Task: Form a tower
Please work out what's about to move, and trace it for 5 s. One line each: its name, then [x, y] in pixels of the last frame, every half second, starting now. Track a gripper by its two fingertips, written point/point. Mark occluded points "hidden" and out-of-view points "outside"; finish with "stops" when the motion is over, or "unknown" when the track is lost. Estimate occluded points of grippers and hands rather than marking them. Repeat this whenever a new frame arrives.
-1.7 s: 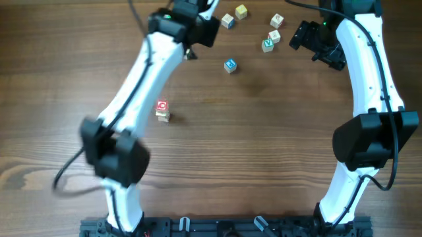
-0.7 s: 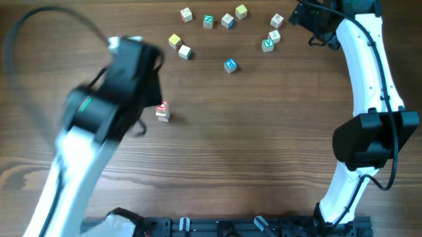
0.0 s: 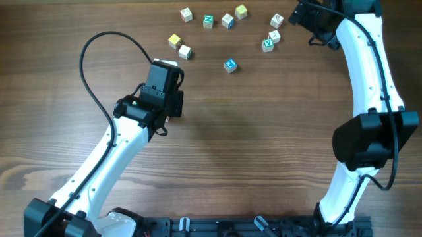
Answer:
robot's left gripper: [163, 95]/[170, 96] [154, 96]/[161, 97] [157, 99]/[164, 100] [157, 100]/[164, 101] [157, 101]/[167, 103] [157, 100]/[168, 102] [155, 99]/[171, 102] [148, 94]/[178, 101] [143, 55]/[179, 60] [153, 18]/[188, 17] [152, 24]/[180, 15]

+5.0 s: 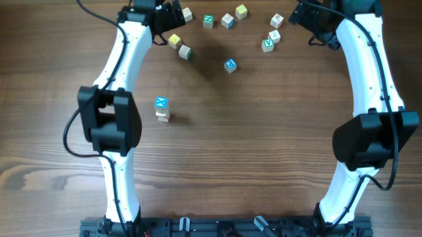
yellow-faced block: [175, 41] hidden hidden hidden hidden hidden hidden hidden hidden hidden [203, 126]
block with blue X face: [162, 104] [162, 104] [162, 104] [162, 104] [162, 104] [162, 104] [162, 104] hidden [162, 104] [162, 104] [179, 112]
block with red letter face: [162, 107] [162, 107] [162, 107] [162, 107] [162, 107] [162, 107] [162, 107] [162, 107] [162, 107] [162, 107] [170, 111]
robot's left gripper: [152, 24]/[180, 15] [159, 42]/[185, 33] [167, 45]/[176, 41] [152, 38]/[159, 37] [113, 54]/[123, 52] [143, 86]/[150, 85] [161, 92]/[167, 93] [163, 100]/[169, 101] [154, 98]/[162, 100] [154, 97]/[161, 99] [153, 93]/[165, 97]

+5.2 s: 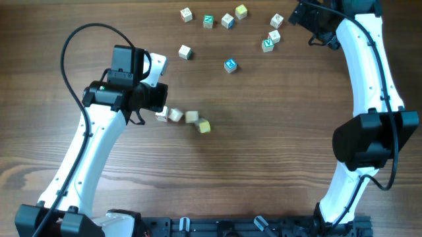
yellow-faced block: [203, 126] [213, 138] [220, 145] stops
block with blue X face: [191, 117] [196, 118] [200, 118] [200, 118] [200, 118] [200, 118] [200, 118] [200, 118] hidden hidden hidden
block with red letter face: [175, 115] [172, 120] [169, 123] [169, 123] [169, 123] hidden hidden hidden hidden hidden hidden
robot's left gripper: [153, 91]/[165, 95] [160, 89]/[171, 92] [150, 92]/[165, 91] [83, 108]/[97, 95] [76, 132]/[98, 107] stops
robot's right gripper: [297, 20]/[326, 37] [297, 19]/[326, 37] [297, 19]/[326, 37] [296, 14]/[324, 33] [206, 73]/[234, 65] [176, 126]/[196, 107] [162, 132]/[180, 110] [158, 134]/[172, 118] [165, 130]/[175, 121] [169, 126]/[175, 121] [176, 131]/[182, 126]

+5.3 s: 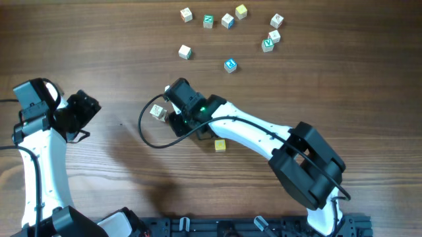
robot's left gripper: [81, 119]/[96, 103] [119, 101]/[119, 101] [134, 104]/[134, 104] [141, 107]/[141, 107] [149, 112]/[149, 112] [151, 113]/[151, 113] [151, 112]/[151, 112] [151, 111]/[151, 111] [151, 110]/[151, 110] [155, 107]/[155, 107] [151, 108]/[153, 107]

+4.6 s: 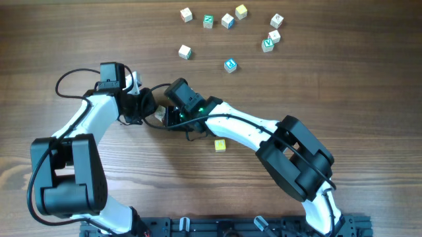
robot's left gripper: [157, 107]/[157, 107] [149, 108]/[150, 107] [147, 107]/[148, 107] [146, 108]/[147, 107] [109, 109]/[124, 99] [76, 129]/[96, 105] stops
robot's right gripper: [166, 123]/[174, 123] [167, 123]/[174, 124] [165, 125]/[172, 125] [168, 130]/[176, 130] [171, 124]/[178, 122] [165, 115]/[170, 108] [145, 81]/[150, 73] [158, 104]/[163, 97] [153, 112]/[158, 105] stops

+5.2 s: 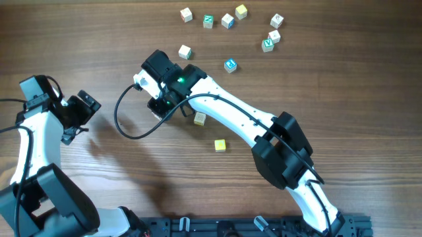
robot's right gripper: [155, 111]/[160, 105] [156, 112]/[160, 105] [156, 113]/[161, 107] [150, 119]/[167, 98] [185, 66]/[217, 65] [187, 107]/[216, 114] [193, 117]/[208, 119] [198, 120]/[205, 120] [182, 102]/[189, 97] [157, 103]/[163, 97] [153, 105]/[158, 99]

